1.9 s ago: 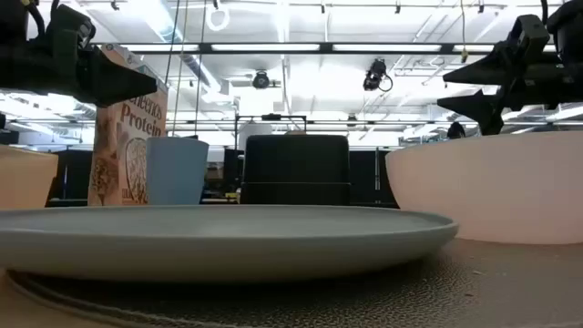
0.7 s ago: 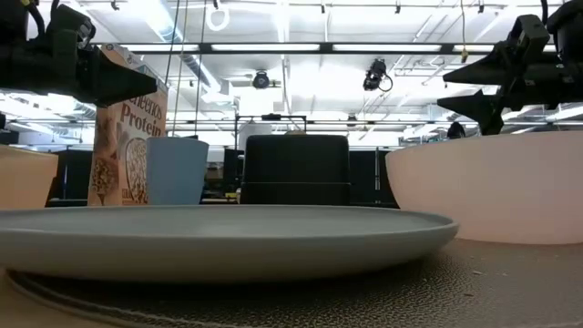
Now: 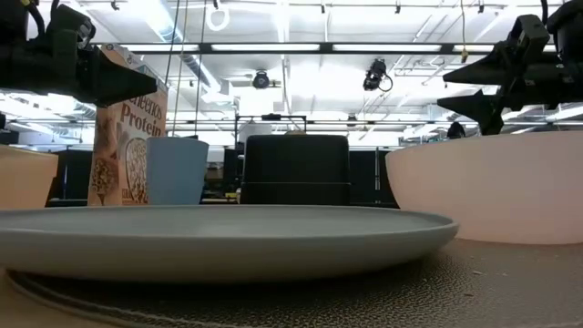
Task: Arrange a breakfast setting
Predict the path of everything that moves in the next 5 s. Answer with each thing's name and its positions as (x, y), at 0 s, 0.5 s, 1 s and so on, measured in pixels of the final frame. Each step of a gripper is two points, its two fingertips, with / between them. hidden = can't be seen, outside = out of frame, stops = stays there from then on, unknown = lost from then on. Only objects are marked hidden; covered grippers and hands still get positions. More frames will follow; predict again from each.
robot's left gripper: (156, 89)/(155, 85) (156, 79)/(155, 75) (156, 78)/(155, 74) (154, 55)/(152, 46) outside outside (38, 67)/(36, 56) (67, 73)/(73, 68) (65, 105)/(75, 104) (84, 114)/(98, 116) (85, 113)/(112, 120)
robot's right gripper: (442, 80)/(437, 103) (442, 80)/(437, 103) (442, 80)/(437, 103) (448, 33)/(442, 57) (455, 24)/(450, 49) outside/(447, 15) outside/(424, 17) outside/(423, 10) outside/(423, 9) outside/(423, 7) outside/(423, 4)

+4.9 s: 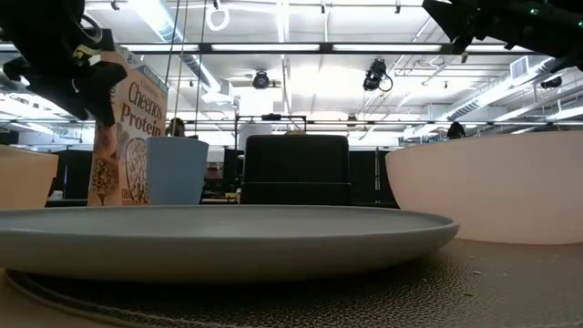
Cheerios Protein cereal box: (128, 131) (128, 131) (128, 131) (128, 131) (128, 131) (129, 131) (136, 129) (151, 109) (173, 67) (194, 34) (226, 16)
robot's left gripper: (87, 119)/(112, 125) (96, 103)/(124, 107) (92, 111)/(121, 116) (91, 127)/(120, 130) (91, 143)/(119, 148) (102, 134)/(121, 137) (112, 132)/(117, 133) (131, 108)/(131, 108) (145, 52)/(145, 52) outside outside
robot's right gripper: outside/(423, 4) outside outside outside outside/(420, 1) outside outside outside outside/(415, 15) (392, 45)/(390, 60) (403, 55)/(403, 68)

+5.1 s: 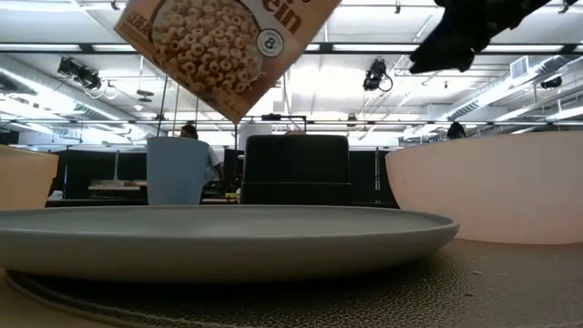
Cheerios Protein cereal box: (232, 13) (262, 20) (292, 26) (312, 45) (319, 54) (327, 60) (330, 70) (343, 67) (351, 65) stops
robot's left gripper: outside outside outside outside outside outside (294, 27)/(294, 27) (298, 20)/(298, 20) (303, 18)/(303, 17) (293, 24)/(286, 20) (277, 32)/(266, 22)
robot's right gripper: (411, 61)/(412, 73) (440, 53)/(441, 68) outside/(434, 13) (440, 1)/(438, 20) (436, 28)/(435, 48) outside/(436, 1) outside outside outside outside outside

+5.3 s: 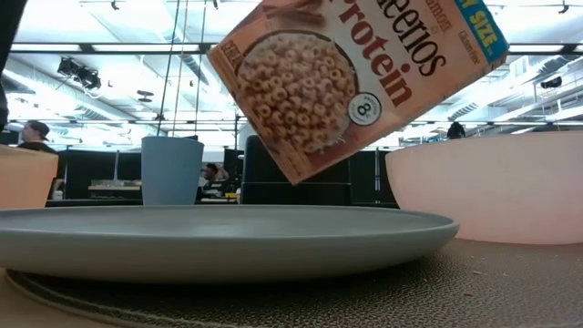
Cheerios Protein cereal box: (353, 60) (353, 57) (353, 55) (353, 52) (352, 49) (352, 47) (353, 45) (343, 34) (338, 39) (333, 43) (328, 48)
robot's left gripper: outside outside (237, 14)/(225, 5) (256, 20)/(244, 14) (256, 46)/(248, 44) (256, 64)/(245, 65) (253, 65)/(244, 65) (242, 51)/(229, 47) (237, 54)/(224, 48) (235, 55)/(221, 50) (231, 58)/(217, 53)

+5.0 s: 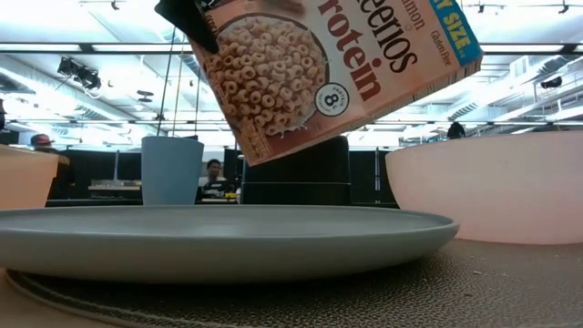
Cheerios Protein cereal box: (328, 48) (336, 40) (355, 18) (362, 12) (353, 22) (346, 29) (346, 25) (343, 17) (339, 10) (337, 3) (343, 2)
robot's left gripper: (231, 58)/(217, 53) (238, 54)/(226, 49) (248, 44)/(233, 42) (250, 42)/(234, 40) (240, 47)/(223, 44) (237, 46)/(220, 42) (237, 47)/(221, 41) (241, 29)/(225, 22) (232, 21)/(217, 15) (234, 15)/(218, 9) (234, 6)/(214, 4)
robot's right gripper: outside outside outside outside outside outside outside outside outside outside (484, 2)/(477, 27)

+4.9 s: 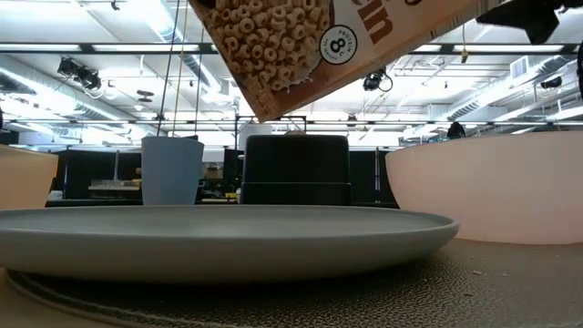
Cheerios Protein cereal box: (339, 2) (359, 5) (352, 54) (348, 60) (350, 60) (350, 60) (359, 35) (368, 45) (386, 35) (380, 44) (372, 57)
robot's left gripper: (234, 9)/(215, 8) outside (235, 29)/(210, 27) (238, 28)/(212, 30) (238, 28)/(212, 33) (245, 22)/(218, 27) (243, 2)/(217, 8) (248, 9)/(221, 16) outside/(232, 1) (257, 5)/(230, 11) (256, 14)/(230, 20)
robot's right gripper: outside/(477, 22) (484, 38)/(479, 60) (483, 49)/(479, 69) stops

